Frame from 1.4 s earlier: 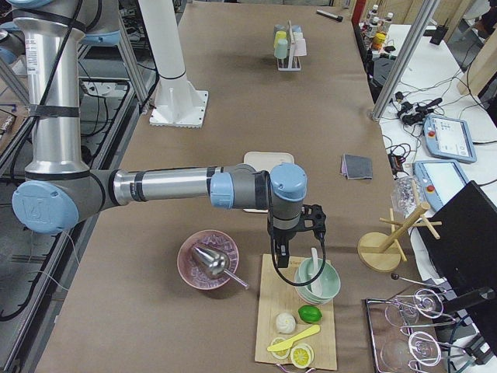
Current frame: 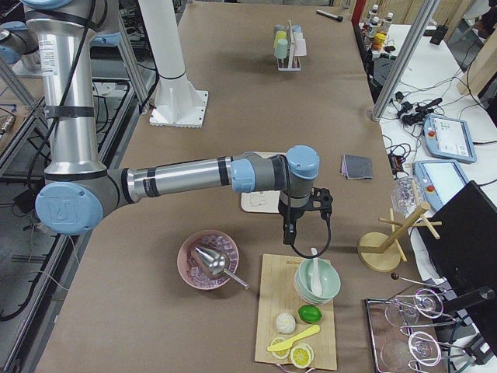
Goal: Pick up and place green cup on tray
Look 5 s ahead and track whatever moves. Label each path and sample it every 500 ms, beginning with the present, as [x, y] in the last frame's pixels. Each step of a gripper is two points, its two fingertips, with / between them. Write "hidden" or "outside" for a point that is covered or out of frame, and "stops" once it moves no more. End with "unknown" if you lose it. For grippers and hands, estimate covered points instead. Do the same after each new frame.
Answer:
robot's left gripper: outside outside outside [285, 2]/[286, 8] [280, 14]/[282, 21] [272, 32]/[273, 39] [268, 37]/[269, 46] [263, 44]/[263, 55] [260, 42]/[262, 52] [260, 40]/[262, 47] [261, 38]/[262, 45]
robot's right gripper: [286, 217]/[287, 241] [282, 200]/[283, 223] [283, 205]/[284, 228] [282, 203]/[282, 224] [279, 199]/[278, 218] [279, 201]/[278, 219] [277, 204]/[276, 217] [275, 203]/[274, 217] [273, 207]/[272, 218] stops

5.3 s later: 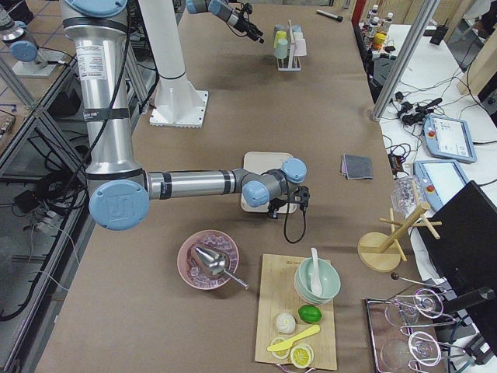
cream rectangular tray: [269, 182] [269, 182] [269, 181] [270, 181] [271, 180] [274, 171] [278, 160] [283, 147] [288, 134] [282, 117] [278, 108]
robot's left gripper: [261, 37]/[262, 44] [258, 35]/[257, 45] [260, 31]/[255, 46] [263, 25]/[258, 38] [262, 29]/[259, 34] [259, 37]/[255, 40] [258, 39]/[255, 39] [256, 45]/[256, 38] [256, 47]/[255, 40] [259, 47]/[258, 40] [264, 49]/[263, 42]
robot's right gripper: [270, 210]/[270, 217] [270, 212]/[270, 215] [270, 213]/[269, 215] [270, 213]/[270, 214] [270, 212]/[270, 213] [273, 200]/[273, 201] [277, 185]/[277, 186] [280, 178]/[280, 179] [288, 160]/[288, 161] [284, 141]/[284, 142] [276, 125]/[276, 126]

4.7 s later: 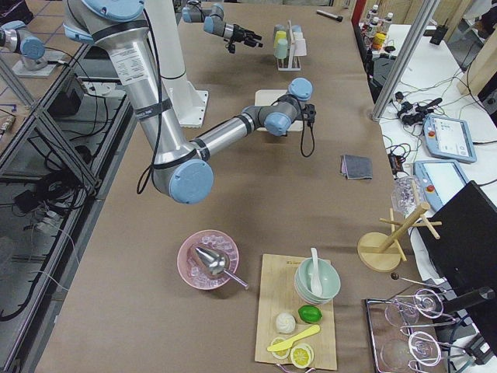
robot's left gripper: [261, 47]/[260, 41] [267, 51]/[265, 44] [271, 51]/[268, 43] [273, 54]/[270, 46] [274, 57]/[271, 49] [277, 55]/[274, 47] [279, 54]/[275, 45] [279, 54]/[276, 46] [281, 54]/[277, 46] [282, 53]/[279, 45] [284, 58]/[280, 50]
robot's right gripper: [280, 132]/[280, 133] [276, 120]/[276, 121] [274, 118]/[274, 119] [273, 123]/[273, 124] [274, 122]/[274, 127] [283, 118]/[283, 133] [297, 129]/[296, 147] [297, 147]/[298, 166] [284, 167]/[284, 187] [272, 188]/[271, 209] [269, 202]/[269, 225]

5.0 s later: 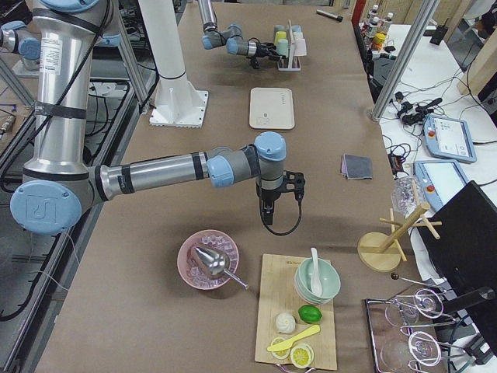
green cup: [281, 49] [281, 49] [281, 49] [281, 49] [281, 48] [281, 47] [281, 44] [281, 42] [280, 38] [280, 34] [280, 33]
robot's left gripper: [284, 59]/[280, 51] [285, 59]/[281, 51] [286, 56]/[282, 49] [286, 55]/[282, 47] [285, 56]/[282, 48] [285, 56]/[282, 49] [286, 55]/[282, 49] [285, 51]/[282, 45] [284, 48]/[281, 41] [284, 43]/[281, 36] [284, 39]/[282, 33]
robot's right gripper: [269, 202]/[268, 224] [262, 197]/[261, 220] [259, 203]/[258, 228] [257, 209]/[257, 234] [257, 214]/[256, 239] [257, 216]/[256, 241] stops

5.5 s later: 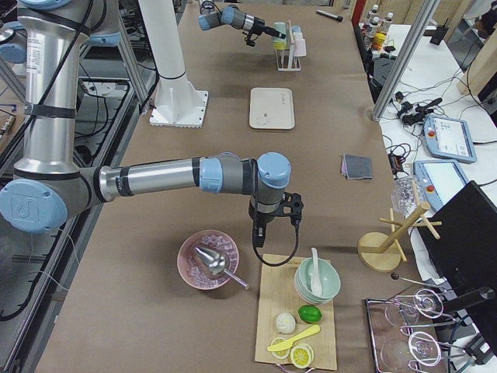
green cup: [280, 32] [280, 39] [280, 46] [280, 49] [280, 53] [281, 57] [281, 60] [282, 62] [283, 62] [284, 60] [285, 57]
robot's left gripper: [284, 39]/[280, 38] [285, 43]/[280, 48] [286, 47]/[280, 56] [286, 48]/[279, 59] [287, 51]/[280, 63] [288, 55]/[281, 65] [288, 61]/[282, 71] [289, 61]/[282, 72] [290, 61]/[282, 72] [291, 58]/[284, 70] [292, 54]/[286, 67]

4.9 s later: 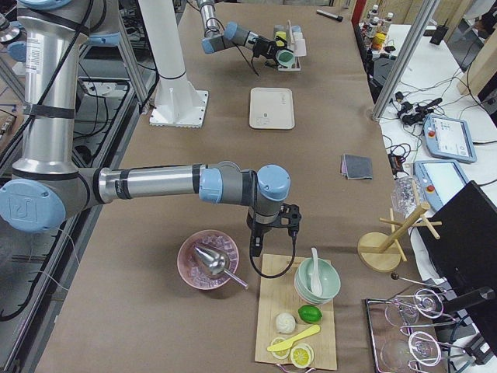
green cup: [285, 58] [285, 56] [286, 54] [285, 57] [284, 62] [284, 67] [284, 73] [285, 76] [286, 78] [287, 81] [288, 85]
robot's left gripper: [292, 55]/[286, 68] [292, 52]/[287, 66] [292, 52]/[288, 65] [290, 55]/[287, 67] [289, 63]/[286, 74] [288, 74]/[286, 84] [288, 73]/[287, 81] [289, 69]/[289, 74] [288, 73]/[288, 78] [289, 83]/[290, 89] [291, 87]/[291, 93]

